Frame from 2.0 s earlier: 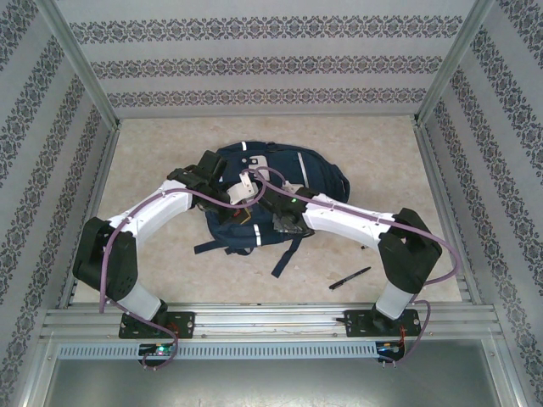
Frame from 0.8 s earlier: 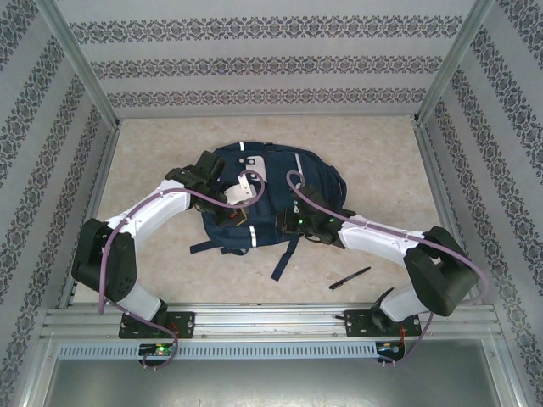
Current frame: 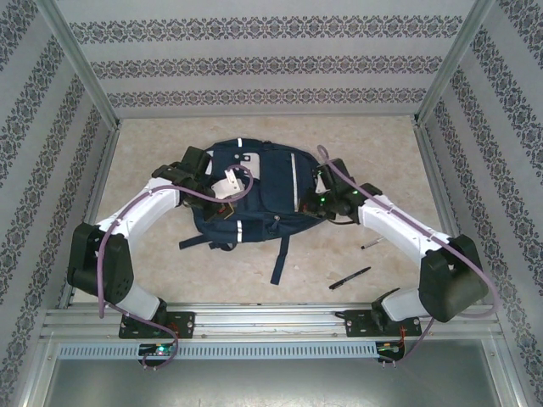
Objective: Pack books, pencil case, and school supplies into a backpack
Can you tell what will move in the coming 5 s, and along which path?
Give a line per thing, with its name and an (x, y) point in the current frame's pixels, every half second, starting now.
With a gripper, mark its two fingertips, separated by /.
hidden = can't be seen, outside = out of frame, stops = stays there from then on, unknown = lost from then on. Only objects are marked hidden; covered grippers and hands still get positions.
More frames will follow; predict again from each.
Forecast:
navy blue backpack: (257, 191) (254, 189) (258, 192) (258, 192) (252, 184) (251, 186) (251, 189) (250, 191) (246, 194) (240, 197) (232, 201)
left gripper: (224, 219)/(233, 211) (221, 214)/(230, 205) (222, 219)/(232, 211) (223, 219)/(232, 211) (207, 200)/(215, 191) (208, 206)/(218, 196) (209, 212)/(221, 201) (210, 218)/(225, 206) (199, 208)/(215, 196) (188, 206)/(205, 195) (176, 235)/(194, 224)
right gripper: (299, 212)/(301, 200) (273, 229)/(273, 214) (268, 226)/(269, 213) (275, 227)/(275, 215) (296, 226)/(294, 213) (279, 233)/(274, 220) (262, 239)/(254, 226) (245, 245)/(234, 233) (249, 247)/(237, 236) (248, 248)/(237, 237) (234, 250)/(225, 238)

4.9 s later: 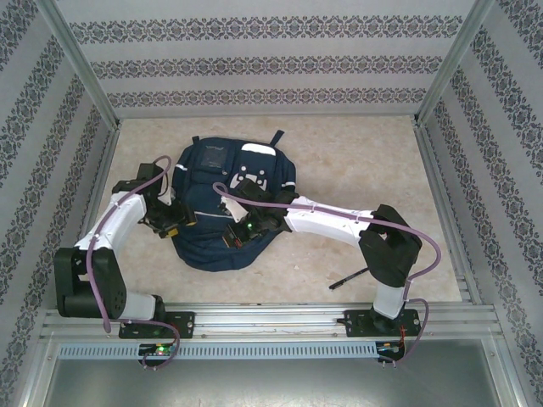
navy blue backpack: (232, 201) (234, 200) (244, 202) (237, 199) (232, 197) (232, 195) (232, 194) (242, 203) (246, 207) (248, 206) (248, 201)
left gripper: (176, 235)/(195, 222) (179, 237)/(192, 230) (172, 211)/(186, 203) (185, 239)/(206, 225) (184, 246)/(204, 227) (182, 231)/(199, 218) (180, 217)/(194, 209) (172, 201)/(191, 191) (177, 227)/(194, 212) (183, 227)/(195, 217) (184, 221)/(198, 212)
right gripper: (232, 248)/(223, 237) (243, 257)/(232, 246) (273, 253)/(264, 241) (239, 249)/(228, 237) (226, 249)/(215, 238) (239, 247)/(228, 235) (252, 245)/(241, 232) (225, 250)/(214, 238) (215, 251)/(204, 240) (231, 255)/(219, 243) (266, 248)/(256, 235)

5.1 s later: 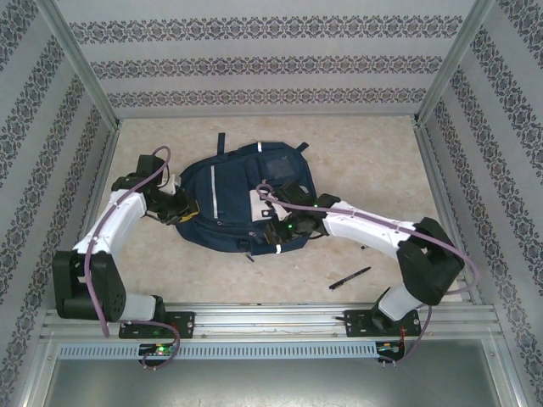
navy blue backpack: (248, 199) (258, 200) (269, 201) (273, 201) (273, 201) (271, 199) (269, 197) (270, 197) (270, 197) (268, 196) (260, 200)
left gripper: (184, 220)/(199, 211) (205, 213)/(214, 200) (227, 205)/(230, 189) (243, 215)/(249, 201) (252, 237)/(260, 226) (257, 249)/(263, 236) (259, 248)/(260, 232) (259, 239)/(258, 224) (245, 244)/(255, 229) (236, 250)/(254, 235) (231, 245)/(249, 230)
right gripper: (273, 246)/(265, 233) (306, 229)/(300, 216) (339, 212)/(335, 199) (344, 215)/(337, 203) (313, 231)/(299, 220) (288, 236)/(272, 224) (278, 235)/(265, 222) (284, 235)/(273, 223) (285, 235)/(275, 224) (278, 231)/(269, 218) (270, 229)/(263, 215)

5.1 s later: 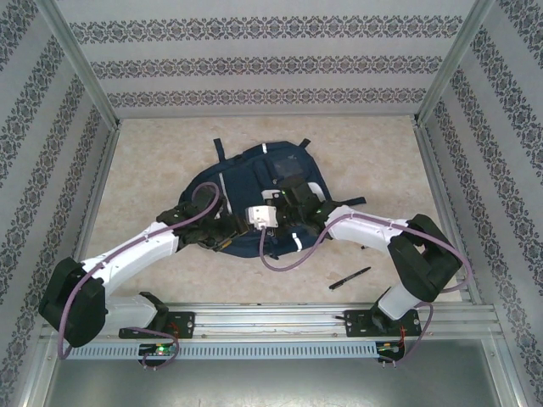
navy blue backpack: (257, 201) (254, 203) (251, 205) (250, 207) (249, 207) (249, 207) (249, 208) (250, 209) (254, 210) (263, 207) (274, 201)
left gripper: (229, 243)/(247, 228) (218, 241)/(234, 227) (215, 240)/(230, 227) (214, 240)/(229, 227) (214, 239)/(228, 227) (214, 240)/(228, 227) (215, 242)/(229, 229) (218, 244)/(231, 232) (216, 249)/(228, 237) (219, 251)/(225, 239) (228, 250)/(229, 238)
right gripper: (268, 229)/(262, 215) (252, 230)/(244, 220) (246, 231)/(238, 221) (242, 232)/(235, 223) (242, 232)/(234, 223) (243, 230)/(235, 221) (245, 230)/(236, 220) (246, 231)/(238, 222) (249, 235)/(241, 226) (264, 234)/(256, 224) (283, 230)/(275, 220)

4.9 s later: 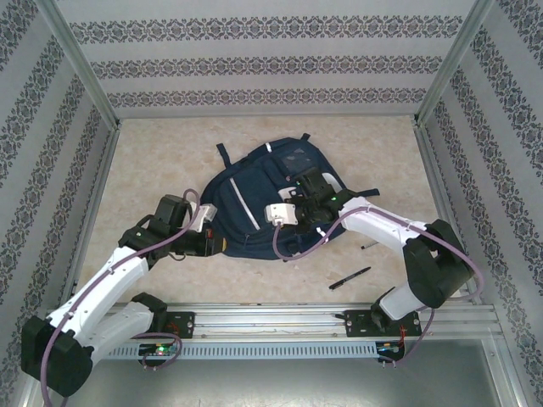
navy blue backpack: (273, 201) (277, 203) (278, 203) (282, 208) (286, 213) (307, 200) (309, 202) stops
left gripper: (225, 251)/(226, 240) (241, 248)/(243, 232) (237, 244)/(242, 231) (236, 242)/(241, 229) (235, 239)/(240, 226) (250, 250)/(255, 240) (257, 243)/(266, 233) (261, 238)/(270, 227) (265, 232)/(274, 222) (268, 231)/(276, 221) (270, 231)/(277, 222)
right gripper: (283, 231)/(275, 220) (283, 230)/(275, 220) (283, 231)/(276, 223) (287, 238)/(281, 226) (291, 244)/(286, 229) (305, 239)/(302, 218) (308, 240)/(305, 215) (309, 241)/(307, 211) (310, 242)/(308, 208) (309, 241)/(307, 208) (298, 235)/(294, 219)

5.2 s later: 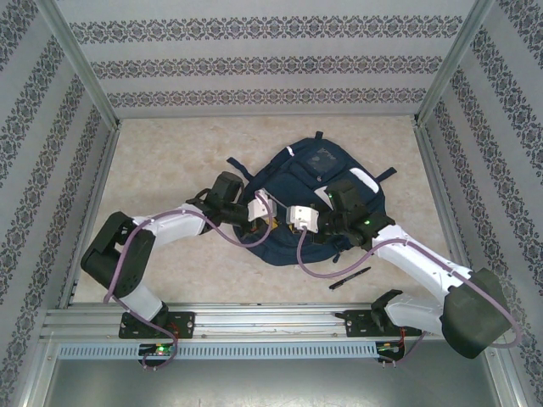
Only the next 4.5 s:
navy blue backpack: (311, 203) (308, 206) (307, 206) (308, 209) (309, 212) (311, 216) (309, 221) (307, 227) stops
left gripper: (271, 231)/(277, 223) (264, 234)/(272, 226) (256, 229)/(262, 222) (252, 226)/(256, 219) (249, 224)/(252, 218) (247, 222)/(248, 216) (256, 242)/(259, 231) (259, 248)/(265, 243) (256, 242)/(262, 236) (254, 236)/(259, 230)
right gripper: (294, 232)/(288, 224) (286, 244)/(282, 235) (296, 245)/(293, 218) (300, 246)/(297, 214) (301, 247)/(298, 214) (302, 247)/(299, 215) (297, 249)/(292, 227) (291, 250)/(285, 239) stops

